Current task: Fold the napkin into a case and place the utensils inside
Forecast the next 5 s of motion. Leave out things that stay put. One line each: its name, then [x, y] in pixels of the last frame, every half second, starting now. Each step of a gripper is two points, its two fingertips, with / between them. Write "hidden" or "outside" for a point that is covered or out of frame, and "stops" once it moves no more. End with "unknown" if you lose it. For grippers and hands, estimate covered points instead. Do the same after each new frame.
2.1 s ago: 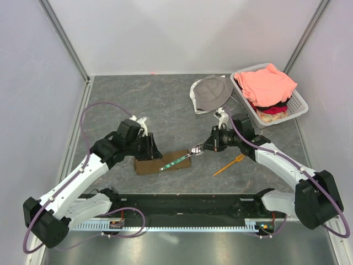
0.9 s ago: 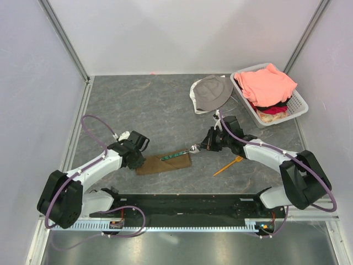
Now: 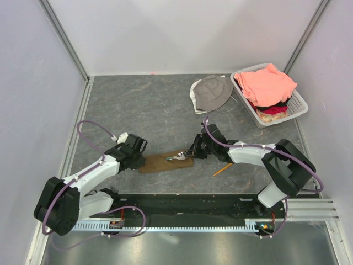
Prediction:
orange plastic fork: [229, 165] [229, 165] [229, 165] [229, 165] [217, 164] [196, 163] [175, 162] [171, 162] [170, 162] [167, 162] [168, 170]
robot's left gripper: [143, 163]/[143, 163] [144, 163]/[144, 163] [146, 156]/[151, 153] [171, 161]/[176, 161] [183, 167]/[188, 168] [182, 165]/[189, 166] [178, 167]/[186, 166] [165, 166]/[172, 165] [170, 172]/[171, 172] [171, 172]/[171, 172] [167, 180]/[167, 180]
robot's right gripper: [185, 155]/[185, 155] [180, 149]/[185, 150] [201, 140]/[218, 143] [227, 154]/[240, 161] [230, 163]/[235, 166] [211, 159]/[211, 159] [175, 157]/[175, 157] [172, 158]/[172, 158] [169, 159]/[169, 159] [169, 157]/[169, 157] [180, 153]/[189, 147]

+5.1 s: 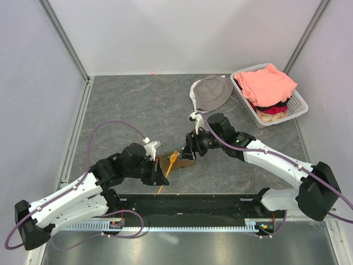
orange plastic fork: [168, 172] [169, 177] [181, 167] [191, 157] [191, 154] [181, 160] [170, 164] [166, 165] [169, 165] stops
robot's left gripper: [168, 183]/[168, 183] [170, 188]/[170, 188] [155, 168]/[159, 168] [143, 161]/[143, 161] [142, 166]/[142, 166] [143, 167]/[143, 167] [143, 167]/[143, 167] [144, 167]/[144, 167] [145, 162]/[150, 160] [167, 162]/[173, 161] [174, 160]/[178, 161]
robot's right gripper: [179, 157]/[186, 151] [178, 161]/[178, 161] [195, 154]/[195, 154] [207, 148]/[207, 148] [205, 148]/[205, 148] [195, 154]/[195, 154] [185, 160]/[185, 160] [180, 160]/[180, 161] [180, 155]/[189, 156] [188, 151]/[203, 149] [200, 153]/[214, 152]

